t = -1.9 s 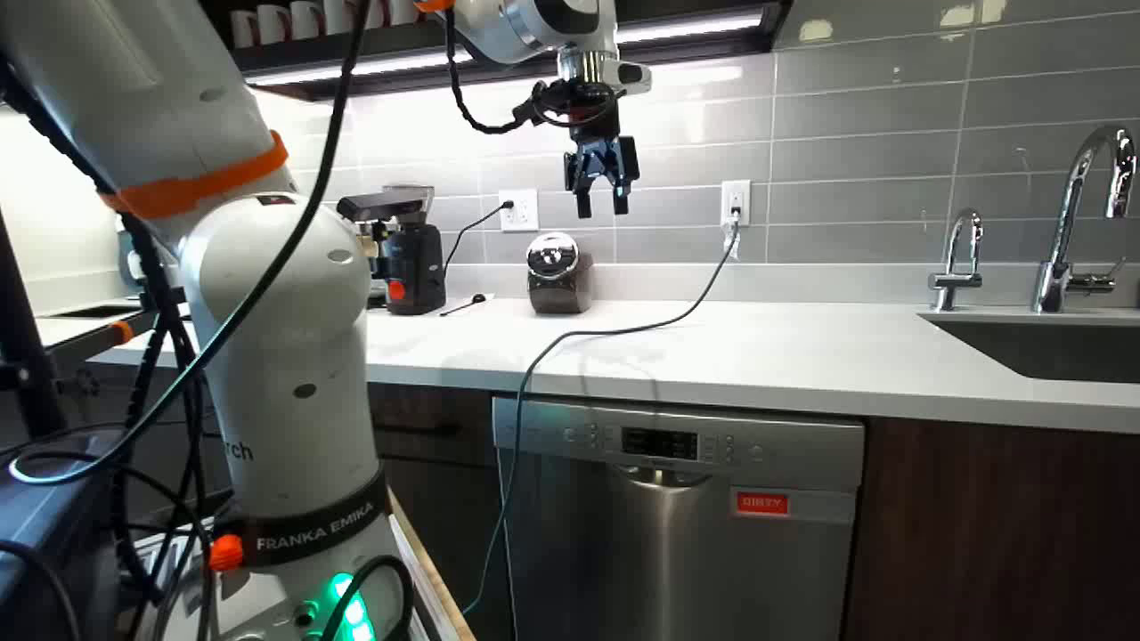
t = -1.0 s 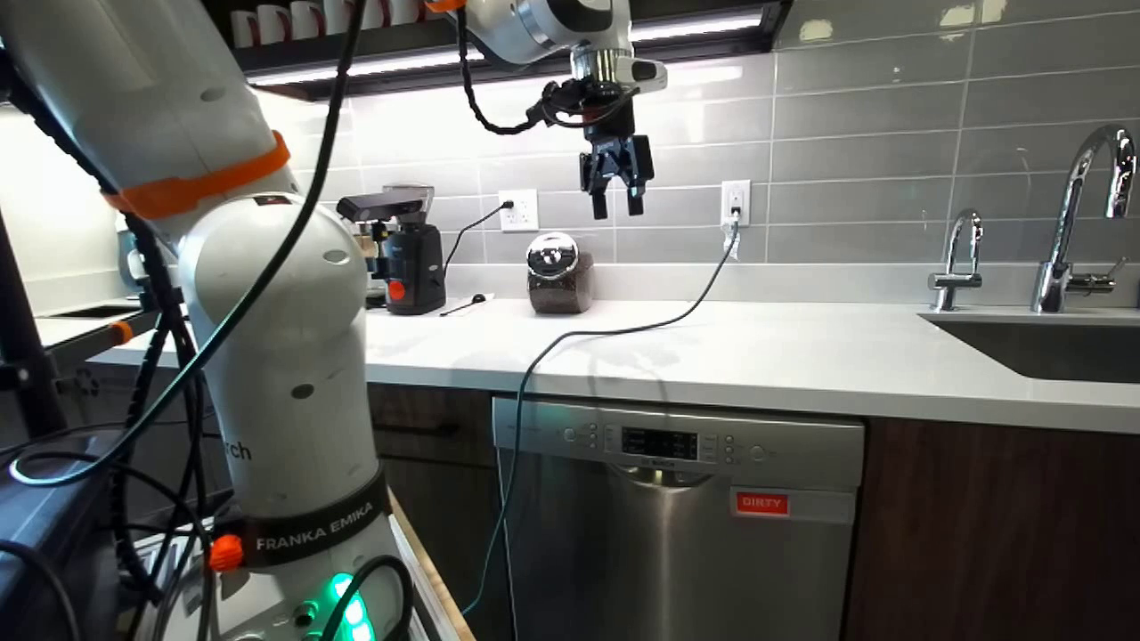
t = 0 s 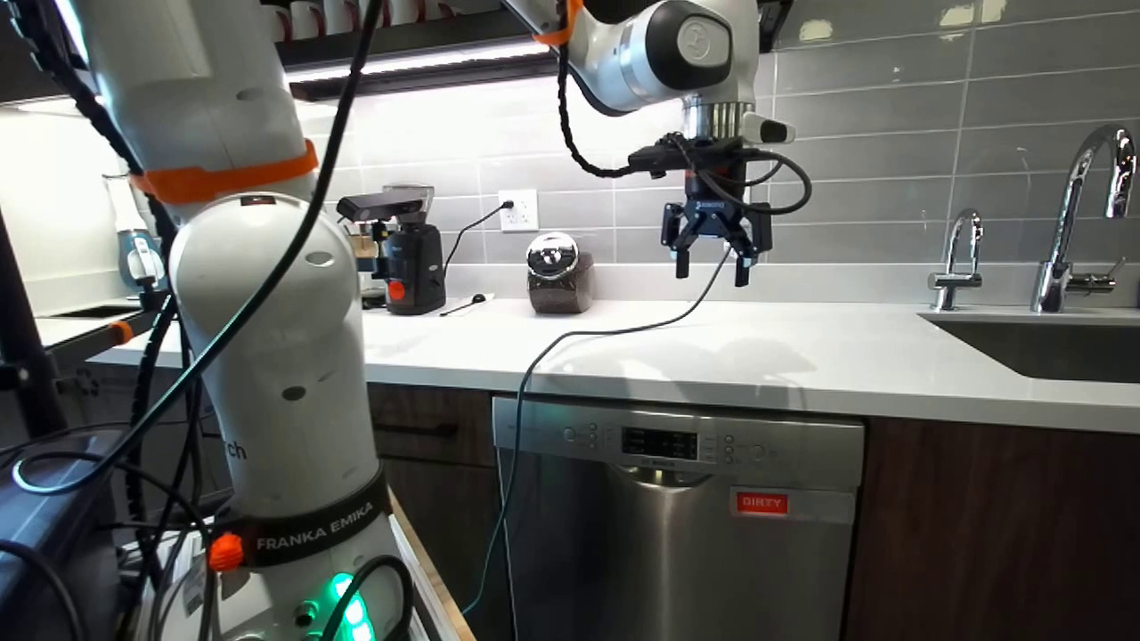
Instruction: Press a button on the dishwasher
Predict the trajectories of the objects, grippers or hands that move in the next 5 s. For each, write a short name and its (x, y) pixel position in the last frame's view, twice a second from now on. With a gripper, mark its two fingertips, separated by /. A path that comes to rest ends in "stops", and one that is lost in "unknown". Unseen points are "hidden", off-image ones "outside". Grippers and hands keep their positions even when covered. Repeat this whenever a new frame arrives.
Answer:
gripper: (742, 286)/(686, 280) (748, 322)/(683, 315) (750, 319)/(685, 313) (749, 328)/(686, 320) (758, 377)/(694, 372) (761, 410)/(697, 408) (752, 435)/(688, 428) (753, 440)/(689, 432) (760, 443)/(696, 434) (749, 456)/(710, 450) (735, 464)/(732, 464)

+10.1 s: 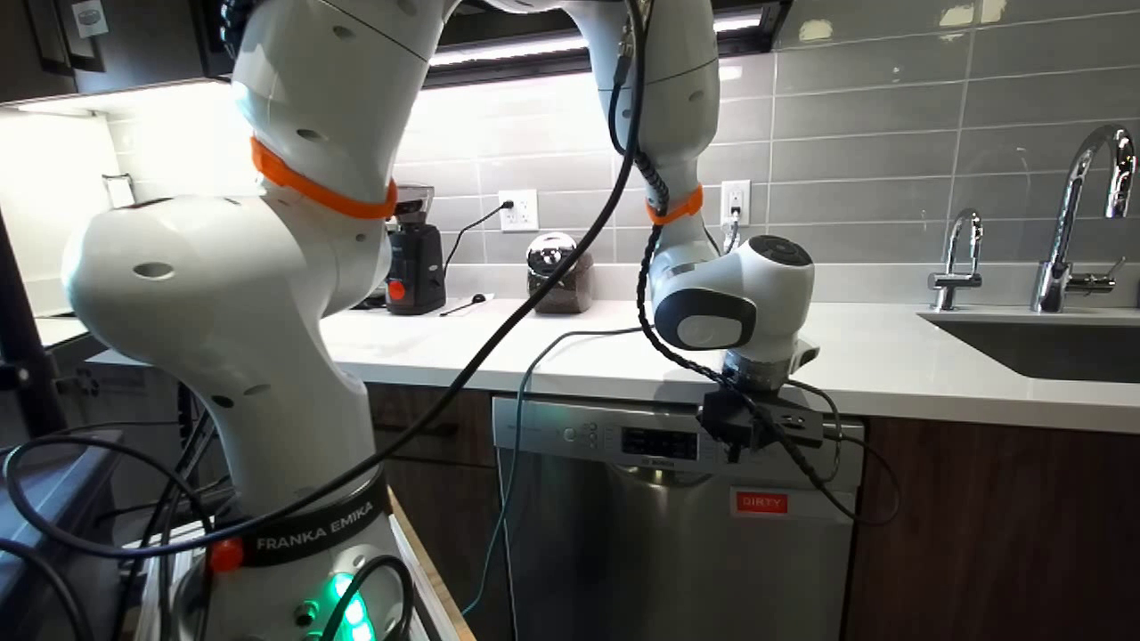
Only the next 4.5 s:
gripper: (733, 459)/(732, 459) (733, 459)/(732, 459) (736, 460)/(735, 460) (742, 464)/(742, 464) (757, 465)/(741, 463) (775, 463)/(724, 459) (770, 450)/(707, 443) (764, 428)/(702, 421) (770, 395)/(707, 392) (764, 378)/(701, 375)

